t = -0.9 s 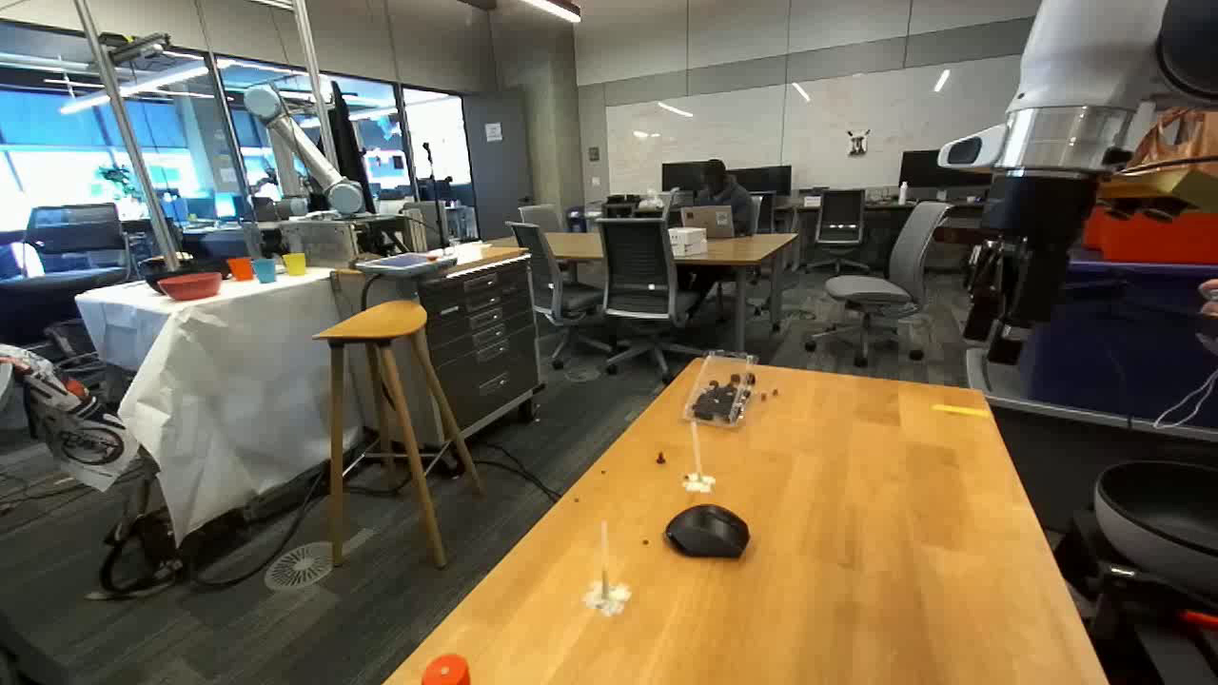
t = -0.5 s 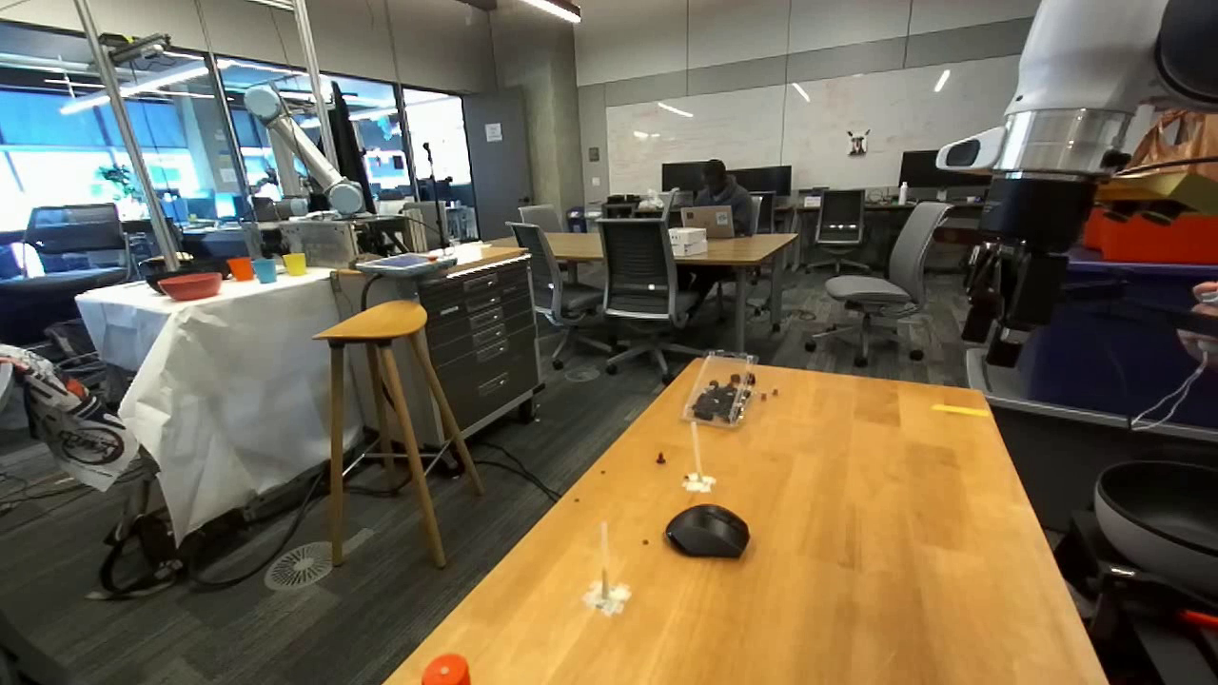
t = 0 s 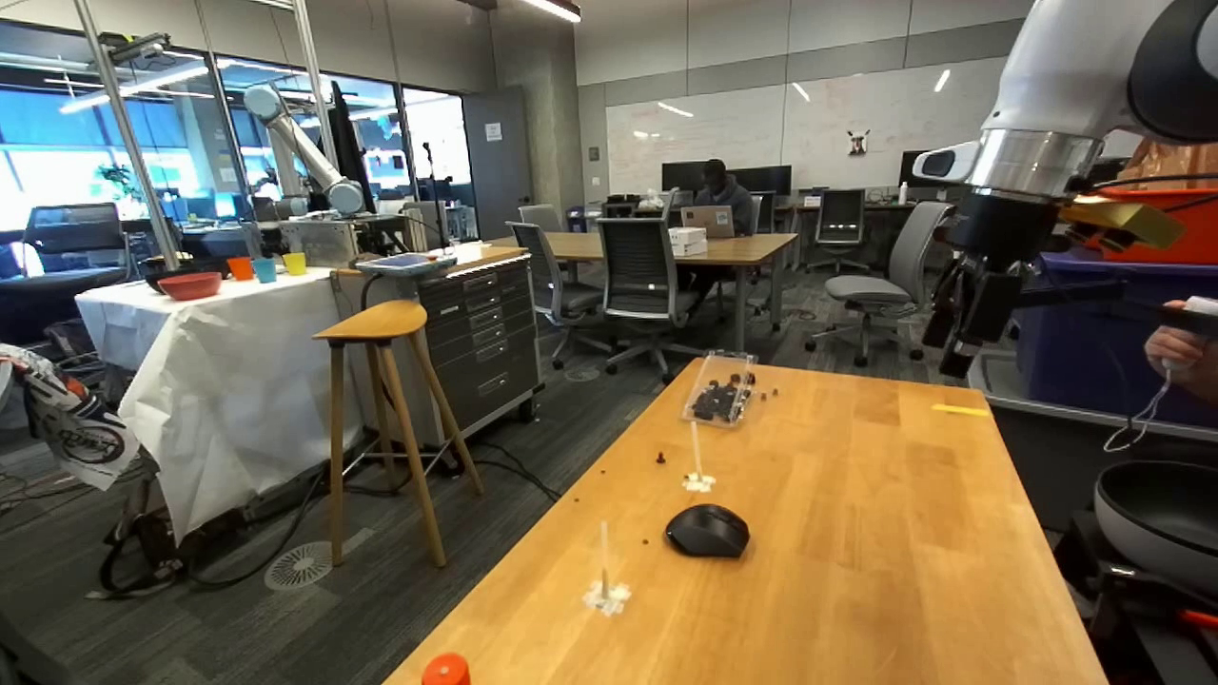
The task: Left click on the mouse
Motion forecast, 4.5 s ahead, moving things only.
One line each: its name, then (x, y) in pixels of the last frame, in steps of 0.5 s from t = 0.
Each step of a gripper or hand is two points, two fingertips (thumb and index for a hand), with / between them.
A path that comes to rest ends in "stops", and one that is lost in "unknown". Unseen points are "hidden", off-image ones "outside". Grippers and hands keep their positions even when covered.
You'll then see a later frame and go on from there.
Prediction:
human hand: (1167, 306)/(1149, 344) (1090, 340)/(1093, 369) (1079, 363)/(1074, 394) (1074, 385)/(1059, 419) (1067, 396)/(1048, 430) (1064, 390)/(1048, 423) (1076, 367)/(1067, 398) (1103, 330)/(1099, 358) (1130, 291)/(1121, 317) (1127, 261)/(1135, 284)
gripper: (934, 345)/(951, 374) (908, 391)/(920, 426) (859, 425)/(862, 461) (797, 469)/(796, 485) (755, 510)/(755, 510) (728, 519)/(728, 520) (725, 518)/(725, 518) (749, 509)/(749, 509) (792, 455)/(792, 455) (854, 394)/(854, 395)

